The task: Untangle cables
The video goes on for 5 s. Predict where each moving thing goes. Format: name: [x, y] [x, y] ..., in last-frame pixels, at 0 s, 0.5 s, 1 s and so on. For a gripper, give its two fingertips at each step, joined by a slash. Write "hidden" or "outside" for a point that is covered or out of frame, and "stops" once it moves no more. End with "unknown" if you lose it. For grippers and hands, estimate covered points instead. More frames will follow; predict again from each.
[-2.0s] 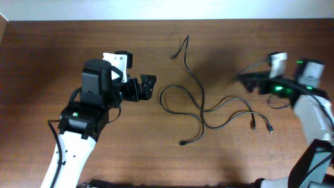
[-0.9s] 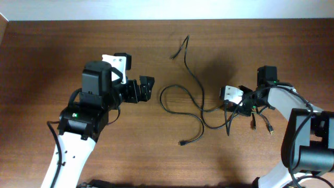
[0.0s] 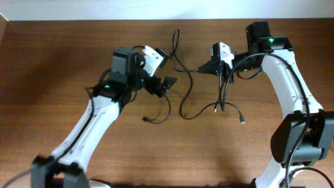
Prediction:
black cable with kinked end: [194, 85] [192, 92] stops
black looped cable: [180, 91] [172, 97] [171, 95] [169, 78] [174, 69] [185, 80] [183, 88] [183, 87] [187, 92] [189, 91] [185, 93]
robot's left gripper: [156, 62]/[175, 79] [163, 61]/[180, 73] [161, 62]/[179, 83] [164, 61]/[180, 82] [166, 28]/[166, 28] [179, 29]/[179, 29] [169, 30]/[183, 54] [183, 46]/[196, 74] [187, 51]/[197, 80] [184, 53]/[196, 82] [184, 53]/[196, 82]
robot's right gripper: [199, 69]/[199, 69] [202, 82]/[201, 67] [205, 94]/[205, 88] [199, 56]/[199, 56] [209, 70]/[210, 46] [168, 53]/[168, 51] [201, 62]/[201, 42] [208, 86]/[210, 73] [202, 59]/[202, 59] [231, 51]/[244, 33] [205, 77]/[205, 76]

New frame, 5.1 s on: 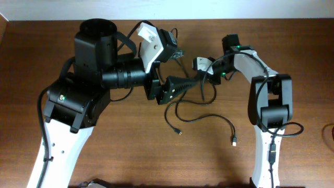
black cable with kinked end: [193, 92] [200, 83] [206, 73] [209, 69] [209, 69] [209, 69] [220, 65] [249, 55] [277, 44] [316, 94] [318, 119]
black looped cable: [184, 94] hidden hidden [329, 113] [329, 113] [329, 113] [329, 113] hidden hidden [329, 113] [329, 113]
robot's left gripper: [184, 53]/[196, 82] [181, 55]/[194, 82] [174, 60]/[190, 84] [185, 62]/[201, 90] [181, 53]/[198, 82] [185, 55]/[199, 74] [183, 51]/[200, 74] [186, 66]/[200, 93] [188, 69]/[200, 96] [189, 66]/[201, 94] [190, 63]/[202, 92]
robot's right gripper: [196, 78]/[196, 77] outside outside outside [211, 18]/outside [180, 38]/[191, 24] [167, 38]/[167, 38] outside outside outside outside

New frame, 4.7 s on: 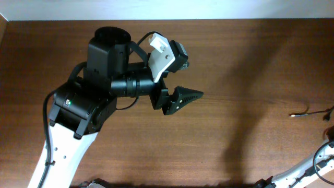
black cable with kinked end: [318, 112] [318, 123] [309, 154] stops
robot's left gripper: [189, 65]/[202, 94] [194, 67]/[206, 96] [192, 64]/[206, 95] [190, 65]/[204, 97] [184, 68]/[200, 99] [183, 67]/[200, 98] [175, 63]/[195, 93] [173, 61]/[194, 90] [174, 57]/[195, 87] [175, 55]/[196, 85] [173, 54]/[195, 84]
robot's right gripper: outside outside [315, 47]/outside [330, 67]/outside [314, 130]/outside outside outside outside [311, 132]/[322, 131] [322, 134]/outside outside

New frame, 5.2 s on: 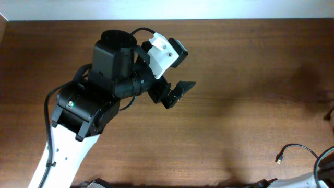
black cable with kinked end: [308, 153] [308, 153] [308, 153] [308, 152] [306, 149] [311, 142] [314, 139] stops
robot's left gripper: [172, 54]/[194, 83] [174, 56]/[197, 82] [164, 66]/[188, 97] [161, 68]/[185, 99] [155, 69]/[180, 102] [152, 76]/[177, 113] [150, 71]/[177, 109] [30, 51]/[85, 53] [4, 63]/[51, 47] [17, 66]/[63, 53] [39, 65]/[83, 58]
robot's right gripper: outside outside [257, 122]/[267, 127] [278, 148]/[281, 152] [284, 150]/[285, 153] [318, 126]/[322, 131] [323, 57]/outside [286, 49]/[324, 38] [314, 54]/outside [275, 77]/[300, 81] [272, 81]/[297, 85]

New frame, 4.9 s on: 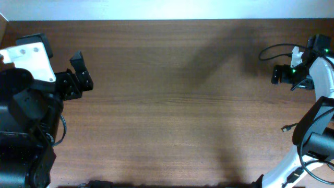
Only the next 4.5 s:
robot's left gripper: [36, 61]/[80, 54] [32, 108]/[71, 99] [67, 108]/[100, 105] [86, 113]/[115, 114] stops
robot's right gripper: [272, 80]/[297, 85] [272, 81]/[297, 85] [272, 81]/[297, 85] [272, 81]/[297, 85] [272, 81]/[297, 85] [267, 68]/[293, 70] [248, 35]/[289, 22] [256, 97]/[287, 99] [245, 108]/[275, 107] [238, 115]/[267, 112]

